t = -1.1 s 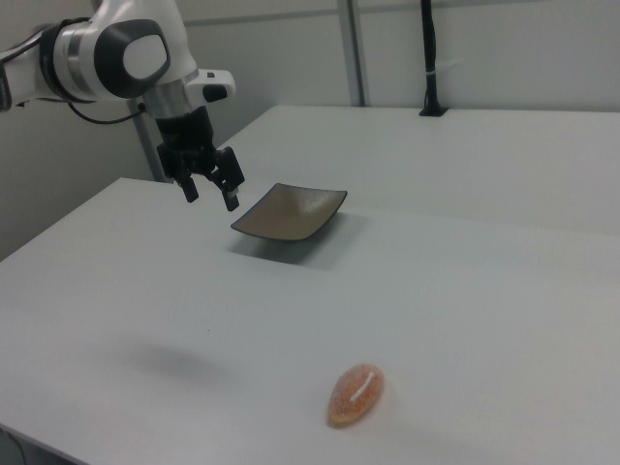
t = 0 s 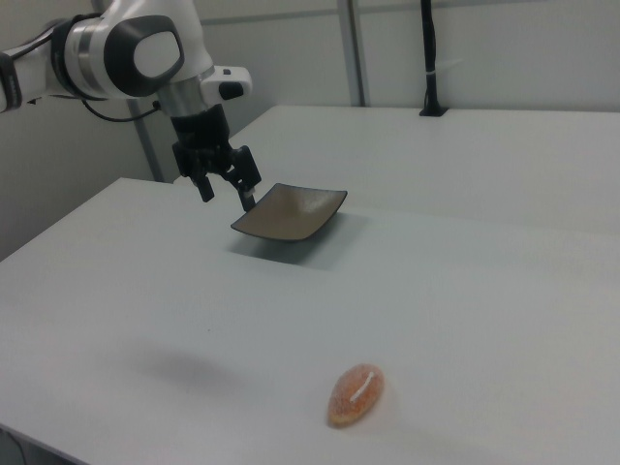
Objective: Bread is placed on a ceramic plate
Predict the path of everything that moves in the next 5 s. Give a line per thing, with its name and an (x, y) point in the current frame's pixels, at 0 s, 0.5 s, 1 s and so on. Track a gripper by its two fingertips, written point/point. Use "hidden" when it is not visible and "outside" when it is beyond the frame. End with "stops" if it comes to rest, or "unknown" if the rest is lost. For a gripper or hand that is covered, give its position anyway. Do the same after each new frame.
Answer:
oval bread roll: (356, 395) (356, 395) (356, 395) (356, 395) (356, 395) (356, 395) (362, 367) (371, 313) (350, 273) (324, 235) (302, 204)
gripper: (249, 208)/(212, 199) (297, 230)/(255, 223) (342, 298)/(297, 287) (369, 366)/(326, 351) (377, 385)/(333, 370) (374, 400)/(335, 386) (366, 397)/(349, 390) (381, 331)/(365, 326) (359, 232)/(345, 228) (332, 199)/(320, 193) (305, 215)/(294, 206)

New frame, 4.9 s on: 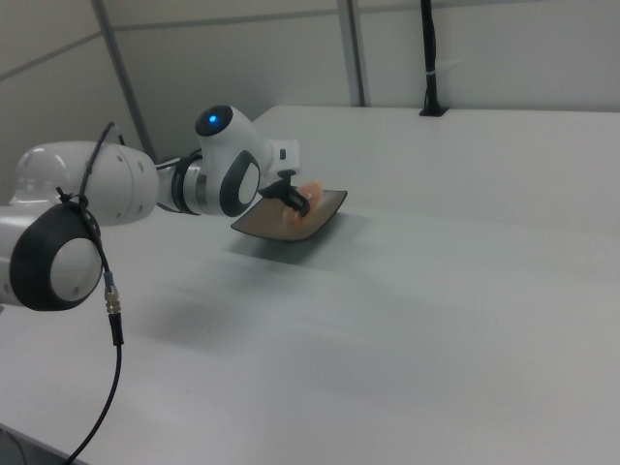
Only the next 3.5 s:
gripper: (306, 212)/(295, 205) (303, 227)/(280, 209) (307, 214)/(281, 195) (312, 203)/(287, 184) (302, 201)/(274, 187) (271, 210)/(235, 203) (255, 217)/(217, 208) (255, 224)/(217, 212)

